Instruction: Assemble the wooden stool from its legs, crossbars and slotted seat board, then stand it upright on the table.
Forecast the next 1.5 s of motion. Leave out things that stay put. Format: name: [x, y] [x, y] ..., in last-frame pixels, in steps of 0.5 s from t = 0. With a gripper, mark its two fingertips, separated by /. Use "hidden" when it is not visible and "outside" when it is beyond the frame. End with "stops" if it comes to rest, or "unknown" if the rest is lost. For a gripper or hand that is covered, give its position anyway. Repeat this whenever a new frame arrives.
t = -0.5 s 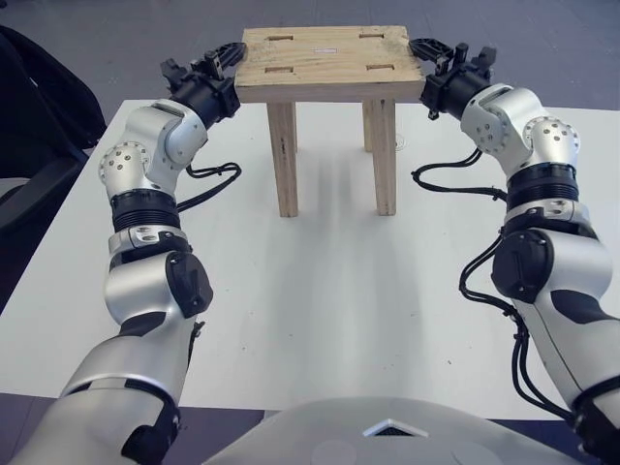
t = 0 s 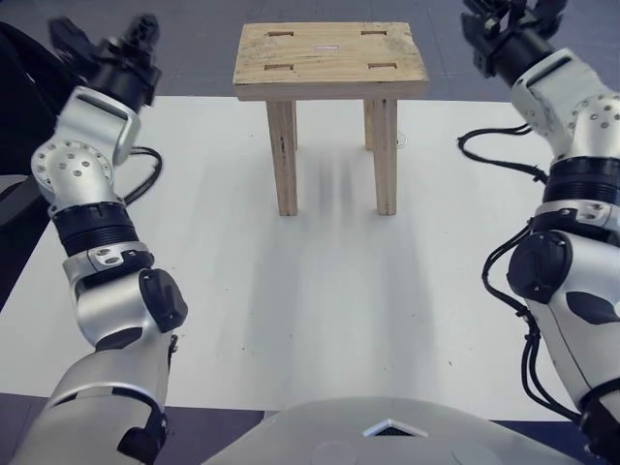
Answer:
wooden stool: [332, 101] [332, 101] [332, 113] [337, 111]
left gripper: [152, 15]/[144, 17] outside [284, 3]/[280, 8] outside
right gripper: [472, 0]/[478, 2] outside [353, 7]/[362, 7] outside

